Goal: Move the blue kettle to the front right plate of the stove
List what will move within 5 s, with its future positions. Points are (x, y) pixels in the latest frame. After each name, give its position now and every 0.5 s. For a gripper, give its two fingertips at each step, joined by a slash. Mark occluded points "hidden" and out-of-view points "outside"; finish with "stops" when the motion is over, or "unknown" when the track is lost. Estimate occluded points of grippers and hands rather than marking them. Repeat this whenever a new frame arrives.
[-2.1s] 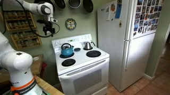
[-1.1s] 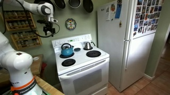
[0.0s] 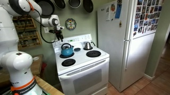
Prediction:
blue kettle: (67, 50) (67, 50) (67, 50) (67, 50) (67, 50) (67, 50) (68, 50) (68, 47) (70, 45) (70, 44) (70, 43)
gripper: (62, 42)/(59, 41) (64, 43)/(62, 41) (66, 44)/(64, 42) (66, 45)/(64, 43) (66, 45)/(65, 44) (67, 45)/(66, 45) (67, 45)/(67, 45) (68, 43)/(68, 43) (69, 41)/(69, 40) (70, 39)/(70, 39) (69, 38)/(69, 38)

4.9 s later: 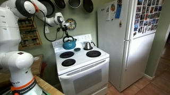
blue kettle: (69, 43) (74, 43) (80, 44) (80, 44) (82, 46) (84, 49) (88, 49) (91, 49) (92, 49) stops
gripper: (69, 39)/(69, 38) (73, 38)/(73, 38) (80, 39)/(80, 39) (80, 39)/(80, 39) (80, 41)/(80, 41) (84, 44)/(84, 44) (88, 44)/(88, 43) (91, 44)/(91, 44) (93, 44)/(93, 44) stops

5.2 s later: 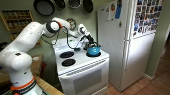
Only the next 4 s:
gripper: (94, 44)/(94, 44) (94, 45)/(94, 45) (94, 45)/(94, 45) (93, 45)/(94, 45) (94, 45)/(94, 44) (93, 44)/(94, 42) (91, 42)/(92, 41) (86, 39)/(86, 38) (82, 37)/(80, 35)

